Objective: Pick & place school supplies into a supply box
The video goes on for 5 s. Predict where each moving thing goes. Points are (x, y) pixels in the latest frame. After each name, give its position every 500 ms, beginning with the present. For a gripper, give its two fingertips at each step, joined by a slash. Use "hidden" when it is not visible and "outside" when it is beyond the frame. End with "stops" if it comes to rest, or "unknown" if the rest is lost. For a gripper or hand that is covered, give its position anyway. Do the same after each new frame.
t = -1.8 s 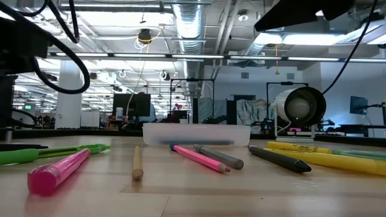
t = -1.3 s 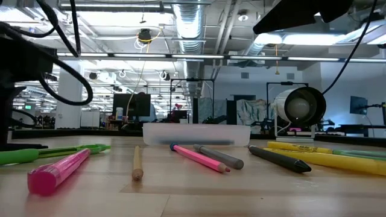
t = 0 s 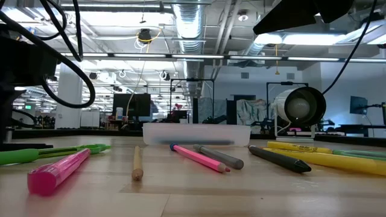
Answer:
black pen: (14, 148) (14, 148) (14, 148) (15, 148) (42, 121) (118, 95) (172, 89) (193, 97) (191, 109) (194, 142) (194, 142)
robot's left gripper: outside outside outside outside (49, 122)/(48, 123) (124, 87)/(124, 88) (188, 83)/(189, 84) (196, 96)/(197, 96) (195, 98)/(195, 98) (194, 97)/(195, 99) (160, 111)/(159, 114)
robot's right gripper: (255, 32)/(258, 30) (255, 32)/(258, 30) (255, 32)/(258, 30) (256, 33)/(258, 31) (256, 34)/(258, 32) (256, 34)/(258, 32) (257, 36)/(259, 33) (258, 38)/(260, 35) (259, 39)/(260, 37) (259, 40)/(260, 37) (260, 51)/(263, 50)

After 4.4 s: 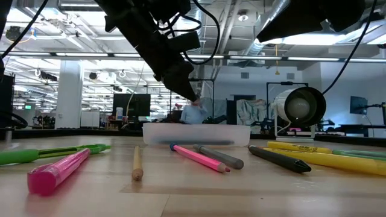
yellow highlighter: (300, 148) (300, 148) (300, 148) (295, 149) (290, 149) (284, 149) (276, 148) (276, 148) (283, 147) (291, 147) (293, 147)
robot's left gripper: (194, 97)/(195, 99) (171, 110)/(171, 113) (113, 69)/(109, 75) (72, 30)/(68, 35) (68, 37)/(64, 42) stops
robot's right gripper: (259, 40)/(260, 37) (260, 48)/(262, 46) (279, 90)/(283, 90) (287, 103)/(292, 103) (297, 135)/(303, 133) (298, 149)/(306, 145) (266, 131)/(273, 131) (265, 147)/(272, 145) (283, 154)/(287, 153) (296, 159)/(297, 158) (299, 155)/(300, 155)

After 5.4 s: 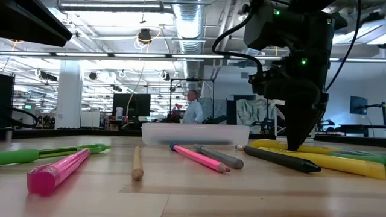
yellow highlighter: (296, 148) (296, 148) (296, 148) (296, 148) (296, 148) (300, 146) (306, 144) (291, 131) (234, 95) (210, 88) (201, 90)
robot's right gripper: (301, 155)/(301, 155) (300, 155)/(301, 155) (299, 155)/(300, 154) (298, 155)/(299, 154) (298, 154)/(298, 154) (300, 148)/(300, 147) (302, 147)/(302, 146) (288, 134)/(288, 133) (234, 96)/(234, 96) (204, 89)/(205, 89) (197, 88)/(198, 88)

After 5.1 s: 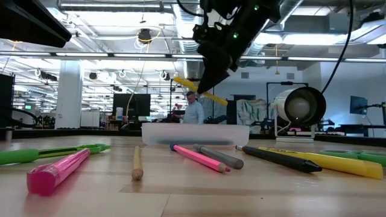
yellow highlighter: (201, 91) (203, 105) (199, 113) (197, 121) (197, 137) (197, 140) stops
green mechanical pencil: (48, 153) (48, 153) (48, 153) (48, 153) (48, 153) (48, 153) (48, 153) (48, 153) (51, 152) (58, 152) (57, 151)
robot's left gripper: (70, 40)/(65, 45) (70, 40)/(65, 45) (70, 40)/(66, 45) (69, 42)/(65, 47) (70, 42)/(65, 47) (69, 59)/(66, 62) (49, 100)/(43, 100) (76, 122)/(73, 122) (68, 164)/(65, 167) (55, 169)/(50, 173) (55, 168)/(50, 172)
robot's right gripper: (199, 92)/(200, 92) (202, 105)/(202, 105) (196, 115)/(197, 114) (197, 122)/(197, 121) (196, 122)/(198, 120) (198, 59)/(200, 58) (226, 45)/(228, 43) (273, 15)/(276, 14) (287, 4)/(291, 4) stops

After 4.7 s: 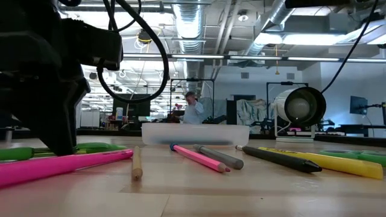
robot's left gripper: (60, 167)/(56, 171) (56, 168)/(51, 172) (64, 166)/(58, 170) (69, 166)/(63, 170) (71, 166)/(65, 169) (70, 166)/(65, 169) (69, 166)/(66, 169) (70, 166)/(68, 168) (63, 165)/(60, 167) (64, 165)/(64, 166) (65, 165)/(64, 166)

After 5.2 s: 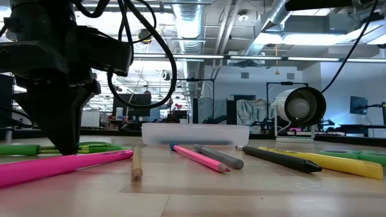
green mechanical pencil: (62, 149) (62, 149) (73, 139) (108, 118) (147, 95) (181, 93) (192, 116) (193, 134) (193, 139) stops
robot's left gripper: (65, 165)/(64, 166) (67, 164)/(66, 166) (81, 147)/(80, 148) (89, 127)/(88, 128) (144, 79)/(144, 80) (187, 94)/(188, 95) (193, 111)/(194, 112) (189, 108)/(192, 112) (152, 70)/(151, 74) (86, 34)/(82, 42) (69, 29)/(63, 37)
robot's right gripper: (287, 8)/(290, 7) (287, 8)/(290, 7) (286, 11)/(289, 10) (280, 17)/(284, 16) (280, 17)/(284, 16) (280, 17)/(284, 16) (281, 20)/(284, 19) (281, 22)/(284, 21) (273, 44)/(275, 45) (256, 109)/(260, 110) (245, 126)/(251, 126)

